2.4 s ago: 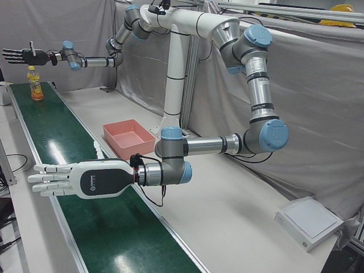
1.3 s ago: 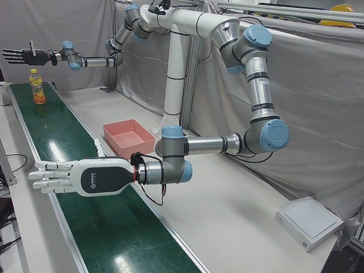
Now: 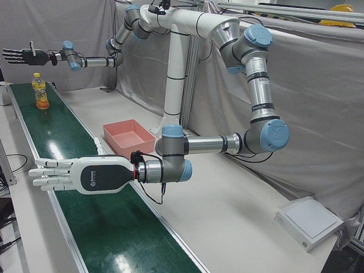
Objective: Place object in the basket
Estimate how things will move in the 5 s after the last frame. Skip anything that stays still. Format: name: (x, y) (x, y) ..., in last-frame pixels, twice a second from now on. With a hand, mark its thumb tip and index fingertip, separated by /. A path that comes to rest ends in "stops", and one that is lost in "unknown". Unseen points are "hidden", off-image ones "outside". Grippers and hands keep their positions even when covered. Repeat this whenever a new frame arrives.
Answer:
orange drink bottle with yellow cap: (40, 92) (42, 94) (43, 96) (44, 98) (46, 100) (47, 102) (48, 104) (50, 106) (51, 108) (53, 110) (54, 113)
right robot hand: (97, 138)/(35, 162) (98, 137)/(35, 160) (97, 137)/(36, 161) (97, 137)/(36, 162) (96, 139)/(36, 164) stops

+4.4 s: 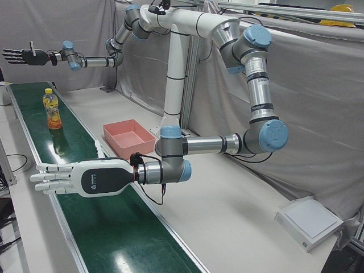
orange drink bottle with yellow cap: (52, 110) (54, 112) (55, 114) (57, 117) (59, 120) (61, 122) (62, 125) (64, 129) (66, 132) (68, 135) (70, 139)
right robot hand: (96, 141)/(36, 167) (96, 141)/(36, 167) (96, 141)/(36, 167) (96, 138)/(36, 163) (97, 138)/(35, 163) (99, 139)/(40, 163) (99, 135)/(41, 157) (99, 131)/(42, 152) (98, 130)/(42, 151) (96, 128)/(41, 148) (94, 124)/(40, 140)

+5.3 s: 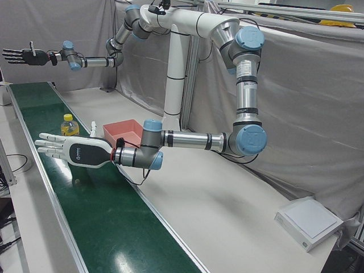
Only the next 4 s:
orange drink bottle with yellow cap: (72, 140) (74, 144) (75, 147) (80, 141) (87, 128) (97, 118) (108, 110) (111, 111) (115, 111)
right robot hand: (93, 122)/(39, 135) (88, 125)/(47, 134) (82, 128)/(56, 133) (83, 123)/(64, 125) (89, 110)/(72, 112) (98, 102)/(83, 103) (108, 97)/(95, 98) (114, 97)/(95, 98) (120, 98)/(95, 97)

